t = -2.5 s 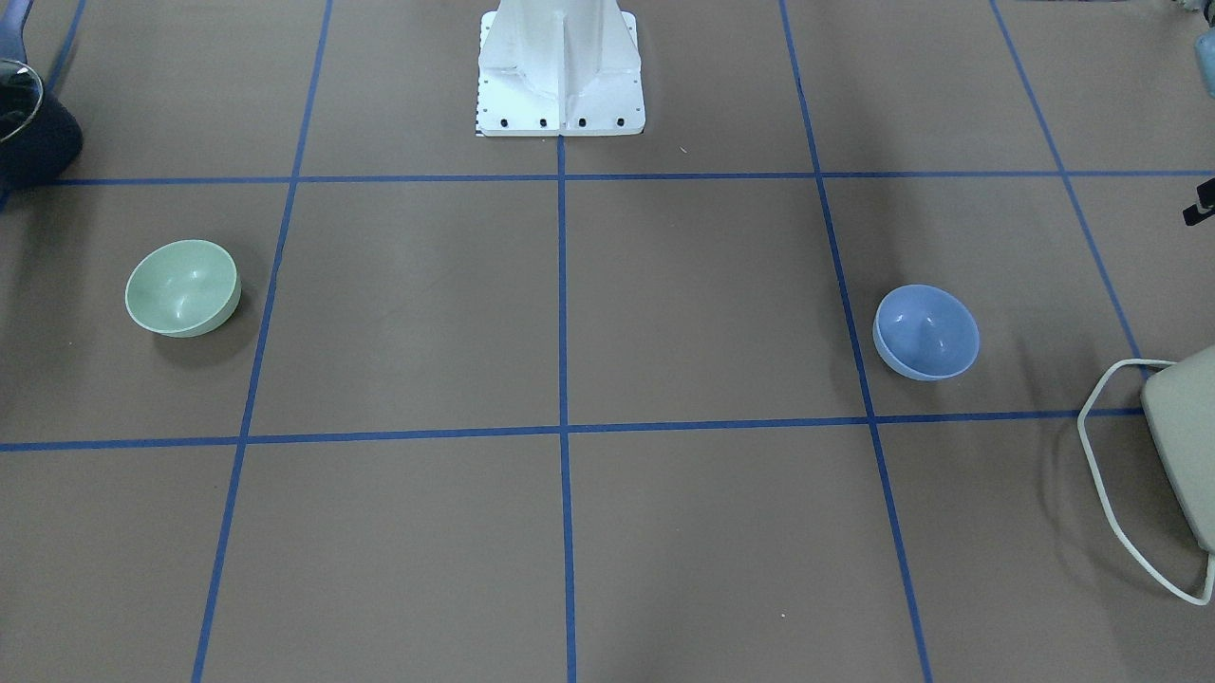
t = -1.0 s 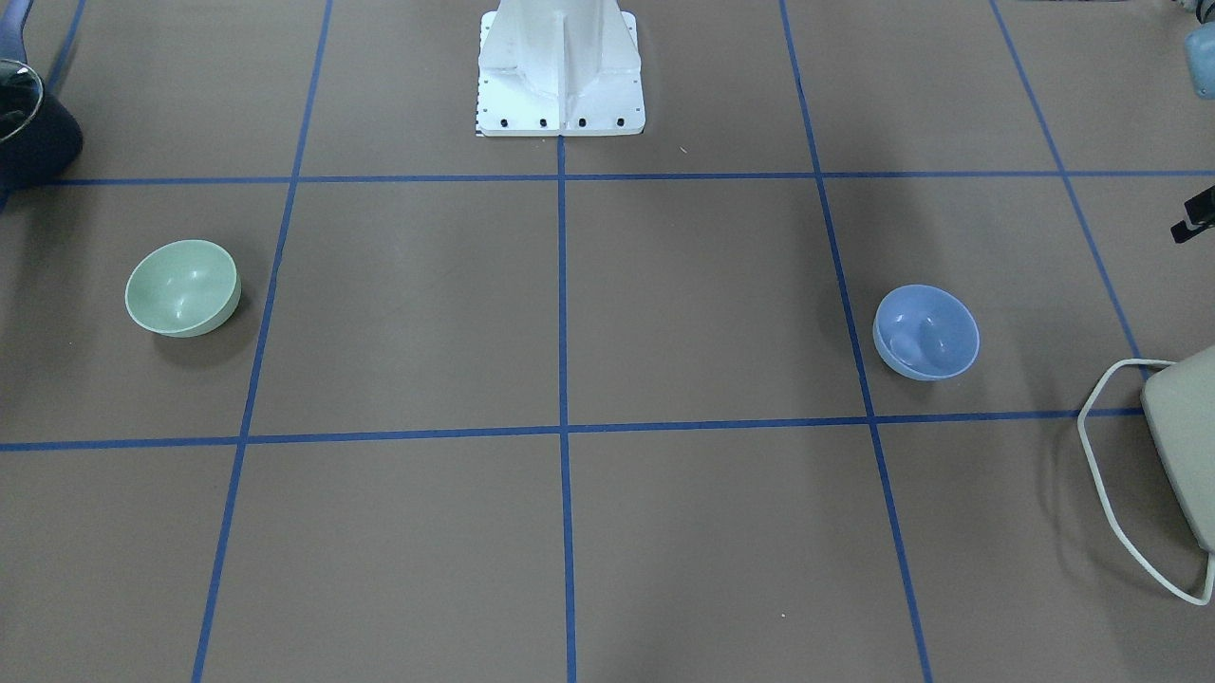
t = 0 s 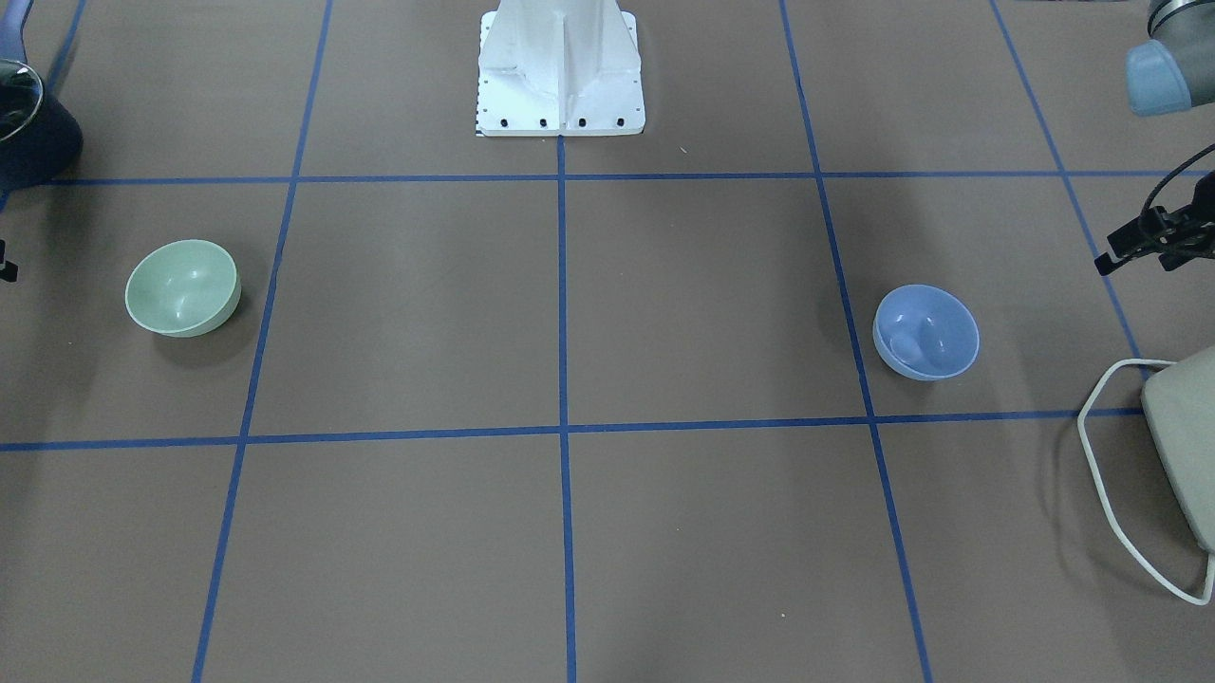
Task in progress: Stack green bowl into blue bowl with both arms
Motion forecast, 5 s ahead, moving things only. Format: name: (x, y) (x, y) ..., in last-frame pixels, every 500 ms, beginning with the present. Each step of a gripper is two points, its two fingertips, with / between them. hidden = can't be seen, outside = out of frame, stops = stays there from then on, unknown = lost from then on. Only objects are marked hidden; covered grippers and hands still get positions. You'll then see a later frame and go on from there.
robot's left gripper: (1164, 266)/(1103, 269) (1131, 274)/(1071, 277) (1112, 275)/(1051, 277) (1100, 277)/(1040, 278) (1069, 285)/(1010, 286) (1014, 309)/(960, 310) (1005, 317)/(951, 320) (998, 317)/(944, 319) (990, 322)/(943, 324) (970, 328)/(944, 329) (964, 331)/(946, 332)
robot's right gripper: (10, 275)/outside (94, 277)/(28, 292) (148, 284)/(83, 303) (174, 296)/(108, 317) (168, 303)/(101, 324) (153, 315)/(82, 337) (151, 317)/(81, 339) (165, 315)/(96, 337) stops

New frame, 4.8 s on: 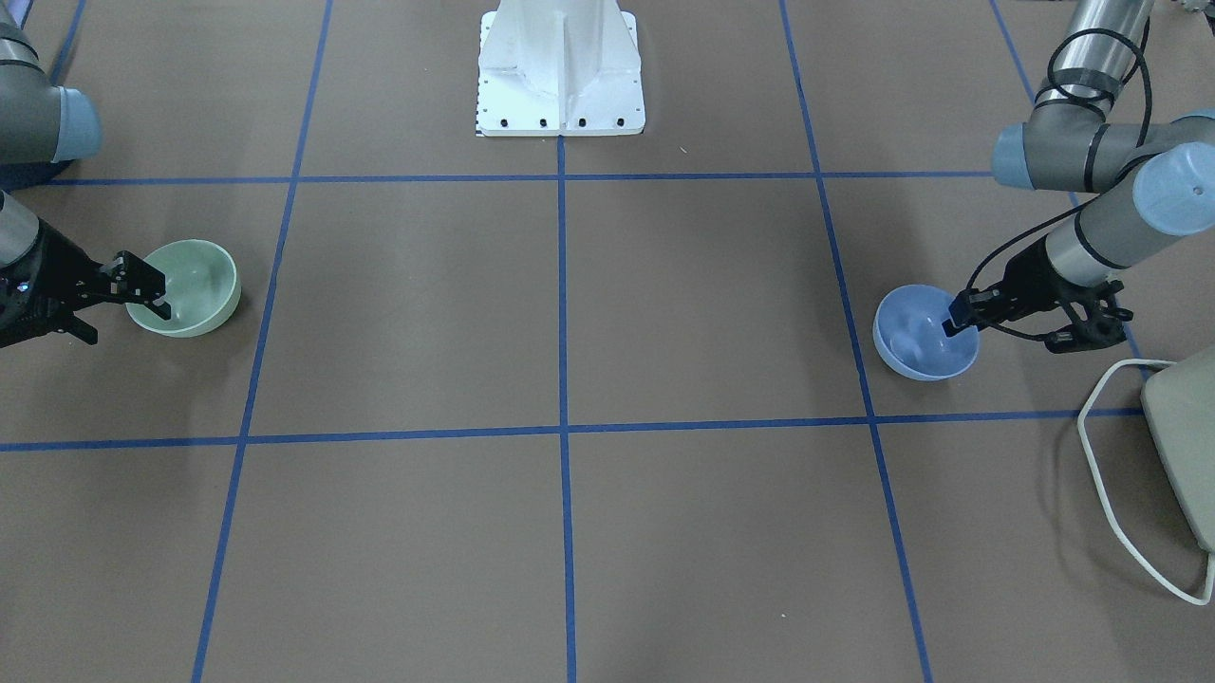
blue bowl: (926, 332) (923, 337) (905, 339) (863, 338) (778, 322) (677, 300) (620, 277) (589, 261) (578, 254) (567, 247) (559, 244)
robot's left gripper: (967, 329)/(946, 331) (960, 332)/(948, 334) (950, 330)/(948, 330) (909, 324)/(907, 325) (811, 329)/(809, 329) (720, 295)/(717, 296) (655, 268)/(652, 268) (633, 253)/(631, 254) (620, 243)/(617, 244) (612, 239)/(609, 239) (600, 241)/(598, 241)
robot's right gripper: (168, 316)/(99, 338) (169, 316)/(100, 339) (170, 317)/(101, 340) (170, 316)/(102, 339) (171, 316)/(102, 339) (172, 316)/(104, 339) (172, 315)/(104, 338) (168, 304)/(110, 327) (167, 300)/(116, 321) stops

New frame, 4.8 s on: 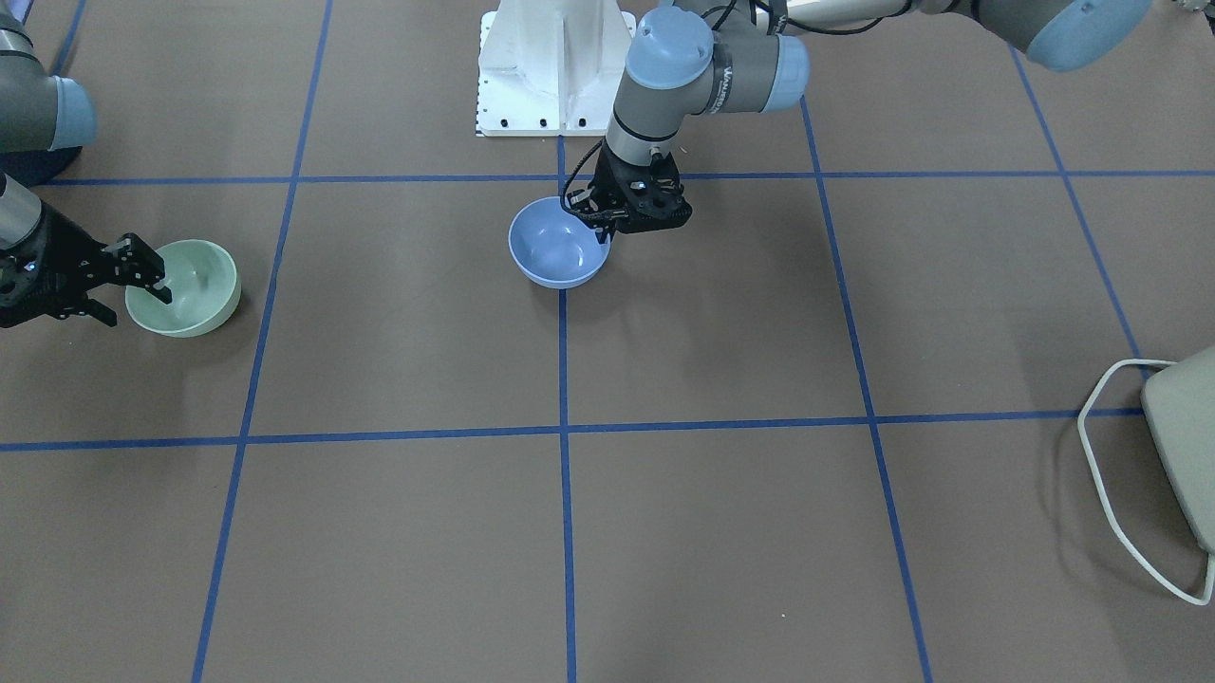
green bowl: (182, 288) (182, 288) (182, 288) (183, 288) (187, 287) (192, 289) (204, 292) (237, 288) (280, 290) (332, 283) (389, 273)
robot's left gripper: (606, 239)/(603, 239) (598, 244)/(596, 244) (605, 246)/(588, 247) (620, 240)/(565, 241) (630, 240)/(573, 240) (645, 244)/(587, 243) (673, 247)/(615, 245) (734, 260)/(677, 256) (767, 267)/(711, 264) (776, 266)/(720, 262) (802, 267)/(746, 262)
robot's right gripper: (169, 300)/(117, 321) (169, 300)/(118, 321) (170, 300)/(118, 321) (167, 302)/(122, 321) (161, 307)/(132, 319) (153, 312)/(144, 316) (159, 313)/(156, 314) (191, 311)/(188, 313) (235, 314)/(232, 316) (286, 309)/(283, 310) (348, 297)/(345, 298)

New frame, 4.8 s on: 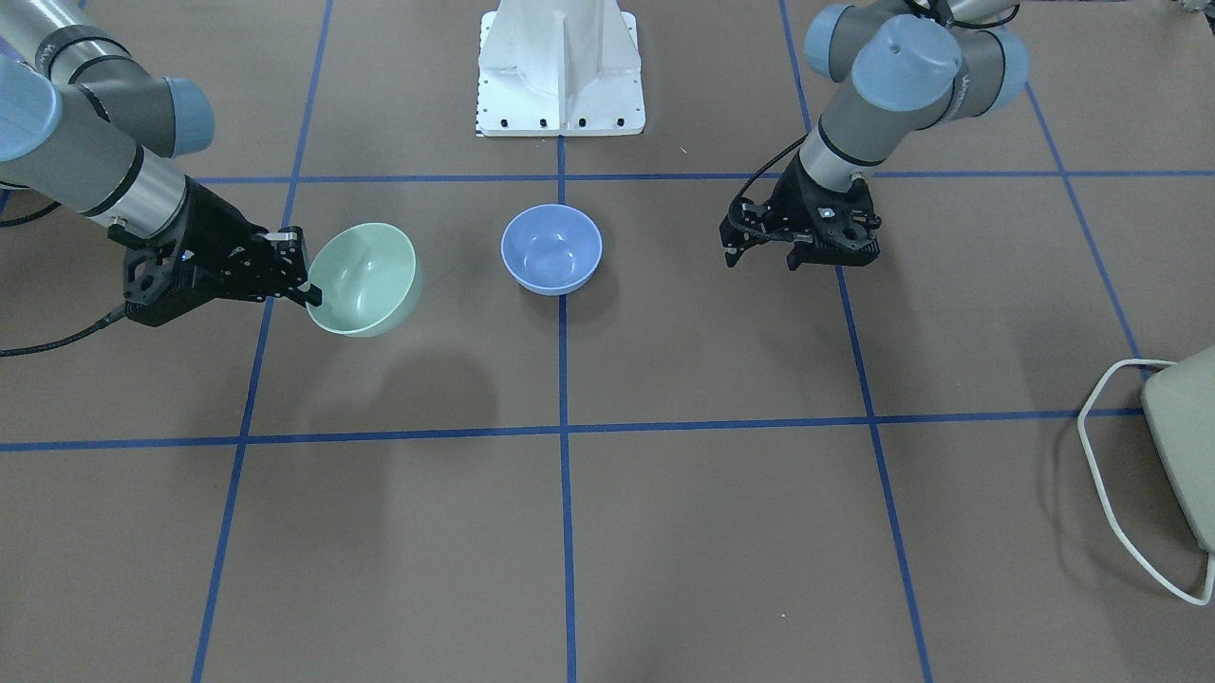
green bowl: (363, 279) (425, 264) (488, 250) (536, 238) (545, 233) (553, 229) (559, 227) (556, 231) (554, 235) (552, 240) (551, 245)
robot's left gripper: (788, 266)/(732, 262) (829, 269)/(772, 263) (883, 271)/(824, 263) (912, 272)/(854, 263) stops
robot's right gripper: (321, 302)/(318, 303) (391, 285)/(388, 286) (447, 268)/(444, 269) (491, 248)/(487, 249) (507, 236)/(503, 237) (510, 239)/(507, 240) (511, 241)/(508, 242) (509, 246)/(506, 247) (509, 248)/(506, 249) (510, 250)/(507, 250) (522, 247)/(492, 255)

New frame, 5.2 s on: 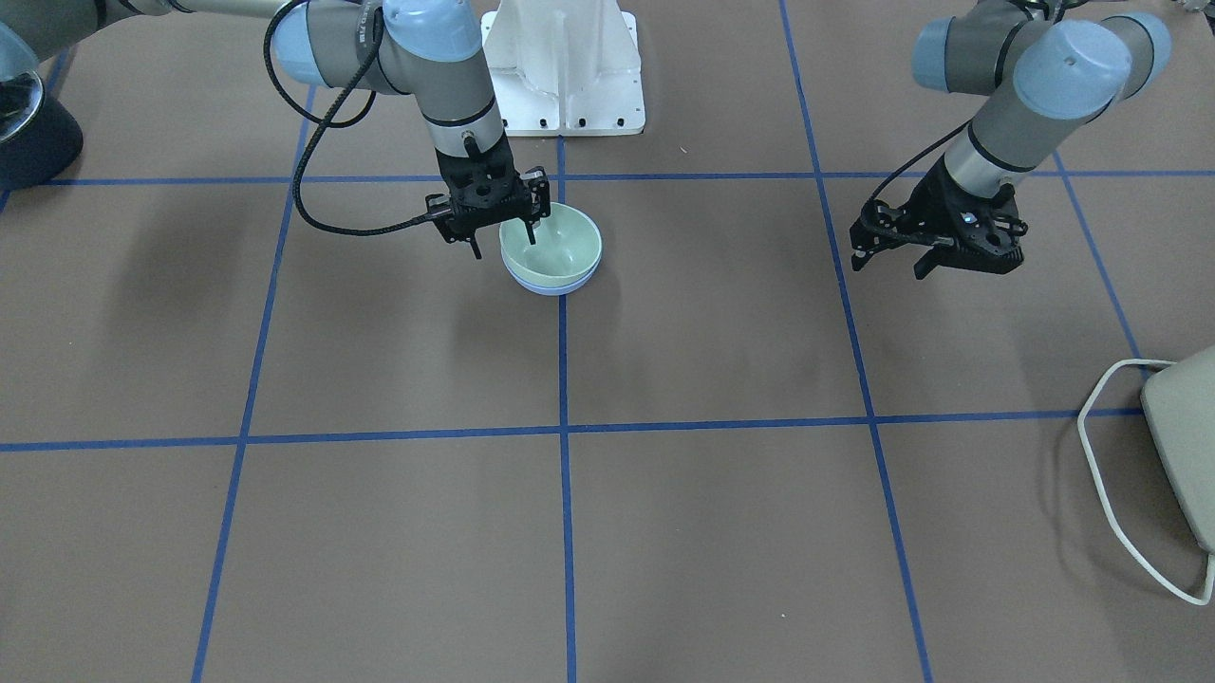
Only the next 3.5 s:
robot's left gripper: (915, 275)/(857, 266) (914, 274)/(856, 266) (917, 274)/(859, 265) (926, 274)/(868, 266) (1009, 283)/(948, 269) (1153, 295)/(1088, 279) outside/(1153, 259) outside/(1172, 247)
robot's right gripper: (528, 244)/(483, 256) (535, 237)/(471, 255) (524, 241)/(457, 260) (475, 252)/(401, 270) (407, 282)/(329, 296) (241, 319)/(157, 321) (57, 318)/outside outside

